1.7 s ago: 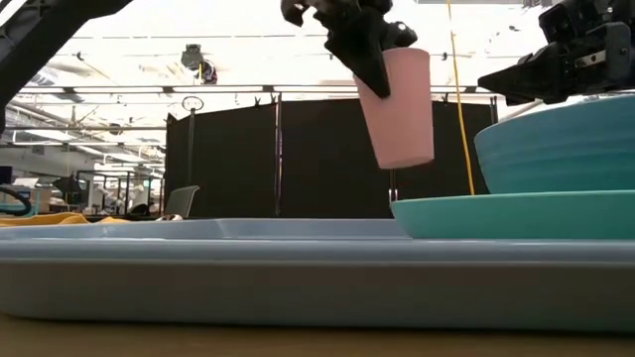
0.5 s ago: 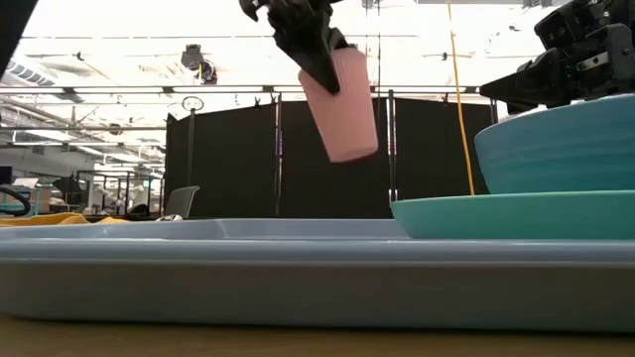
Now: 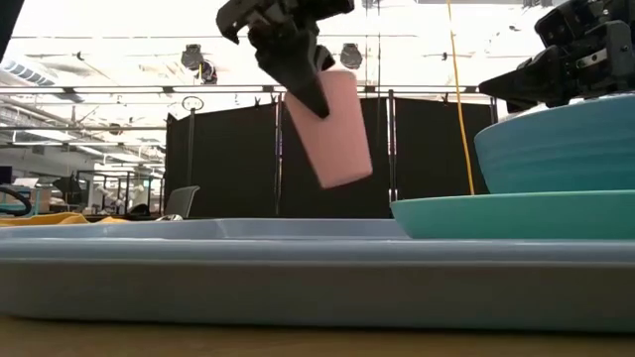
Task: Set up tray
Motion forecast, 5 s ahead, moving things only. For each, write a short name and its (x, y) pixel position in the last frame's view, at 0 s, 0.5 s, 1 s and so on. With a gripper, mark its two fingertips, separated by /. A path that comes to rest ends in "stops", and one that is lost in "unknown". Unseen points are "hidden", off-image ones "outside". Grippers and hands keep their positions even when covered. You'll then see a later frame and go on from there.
pink cup: (330, 129) (330, 158) (331, 181) (337, 182) (344, 183) stops
yellow cloth napkin: (60, 222) (60, 222) (60, 222) (60, 222) (60, 222) (60, 222) (60, 222) (60, 222) (60, 222) (60, 222) (75, 219)
robot's left gripper: (330, 118)/(330, 118) (334, 151)/(334, 151) (330, 176)/(330, 176) (344, 163)/(336, 162) (340, 90)/(323, 87) (233, 33)/(232, 32) (160, 179)/(160, 179) (112, 203)/(124, 200) (100, 223)/(129, 224) (102, 243)/(130, 246) (127, 243)/(129, 243)

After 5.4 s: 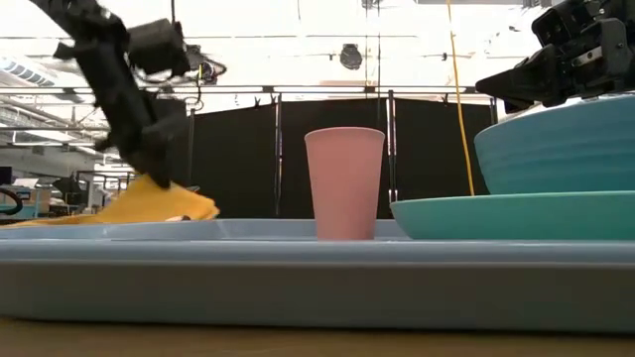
pink cup: (344, 183) (344, 183) (344, 183) (344, 183) (344, 183) (344, 183) (344, 183) (350, 183) (360, 183) stops
yellow cloth napkin: (131, 208) (184, 151) (220, 75) (243, 58) (254, 107) (212, 174) (207, 199) (210, 210) (206, 225) (208, 221) (204, 227)
robot's left gripper: (166, 191)/(167, 191) (214, 89)/(215, 88) outside outside outside (222, 118)/(223, 116) (234, 159)/(235, 158) (249, 195)/(250, 194) (261, 214)/(262, 214) (260, 200)/(267, 196) (204, 165)/(209, 162)

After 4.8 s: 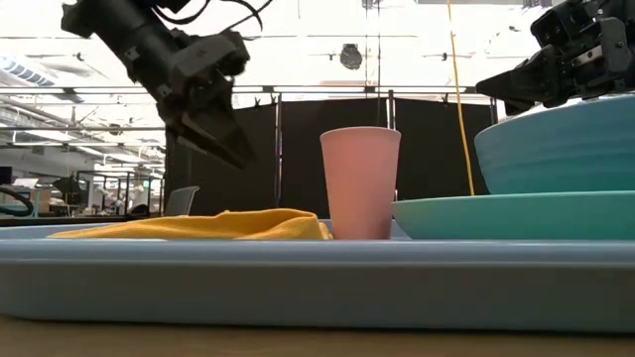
pink cup: (360, 183) (360, 183) (360, 183) (360, 183) (360, 183) (360, 183) (360, 183) (360, 183) (360, 183) (372, 184) (380, 184)
orange-handled spoon: hidden hidden hidden hidden hidden hidden hidden hidden (190, 115) (232, 153) (261, 189)
robot's left gripper: (248, 166)/(255, 159) (152, 183)/(153, 183) (122, 213)/(139, 208) (120, 221)/(144, 213) (122, 226)/(149, 218) (123, 231)/(152, 222) (107, 265)/(133, 264) (118, 257)/(121, 257) (168, 176)/(169, 175) (310, 145)/(312, 144) (267, 184)/(268, 183)
robot's right gripper: (480, 95)/(480, 95) (481, 95)/(481, 95) (479, 83)/(479, 83) (499, 57)/(499, 57) (518, 69)/(518, 69) (513, 73)/(513, 73) (513, 74)/(513, 74) (514, 75)/(514, 75) (514, 78)/(514, 78) (516, 78)/(516, 78) (519, 73)/(519, 73)

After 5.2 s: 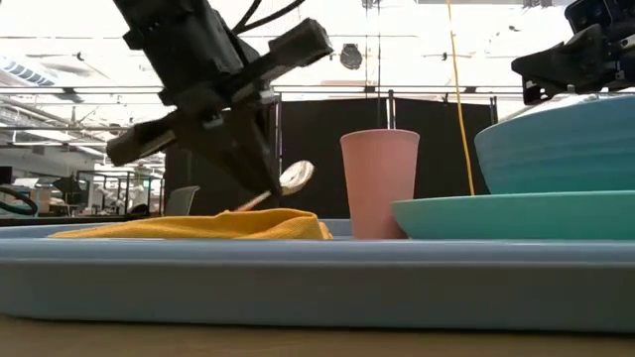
yellow cloth napkin: (204, 227) (210, 230) (210, 230) (210, 230) (212, 230) (229, 230) (226, 230) (212, 230) stops
orange-handled spoon: (263, 196) (275, 217) (287, 228) stops
robot's left gripper: (279, 198)/(281, 197) (293, 224)/(295, 223) (283, 230)/(310, 218) (261, 210)/(263, 209) (231, 222)/(231, 221) (240, 258)/(240, 258) (215, 263)/(215, 263) (273, 161)/(279, 159) (291, 196)/(319, 189) (271, 236)/(305, 235) (292, 225)/(319, 222)

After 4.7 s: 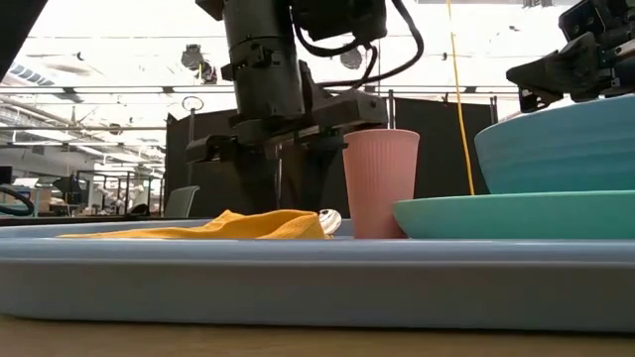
orange-handled spoon: (289, 228) (289, 228) (287, 228) (285, 228) (284, 228) (294, 225) (274, 222) (252, 163) (284, 181) (289, 203) (294, 224)
robot's left gripper: (274, 238)/(308, 236) (297, 224)/(314, 222) (294, 226)/(318, 225) (282, 236)/(308, 235) (293, 240)/(306, 240) (306, 242)/(308, 242) (278, 237)/(281, 237) (288, 190)/(291, 189) (311, 197)/(314, 196) (302, 229)/(305, 228) (301, 228)/(323, 223)

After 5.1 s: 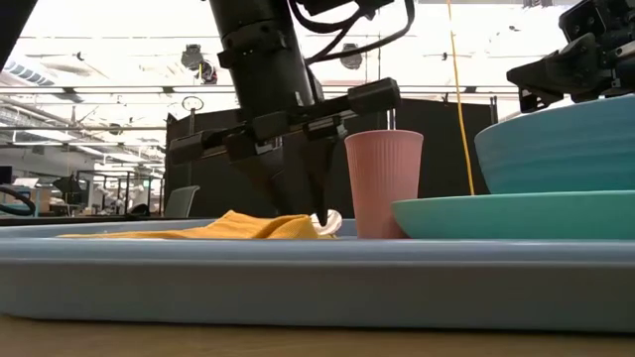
robot's left gripper: (301, 228)/(323, 223) (156, 120)/(171, 119) outside (168, 77)/(168, 71) outside (86, 132)/(106, 118) (38, 78)/(65, 69) outside/(24, 45) (304, 93)/(308, 90) outside (68, 58)/(69, 57)
robot's right gripper: (514, 83)/(514, 83) (514, 83)/(514, 83) (514, 83)/(514, 83) (514, 83)/(514, 83) (514, 83)/(514, 83) (514, 83)/(514, 83) (519, 106)/(519, 106) (519, 106)/(519, 106) (517, 110)/(517, 110) (514, 103)/(514, 103) (515, 98)/(515, 98)

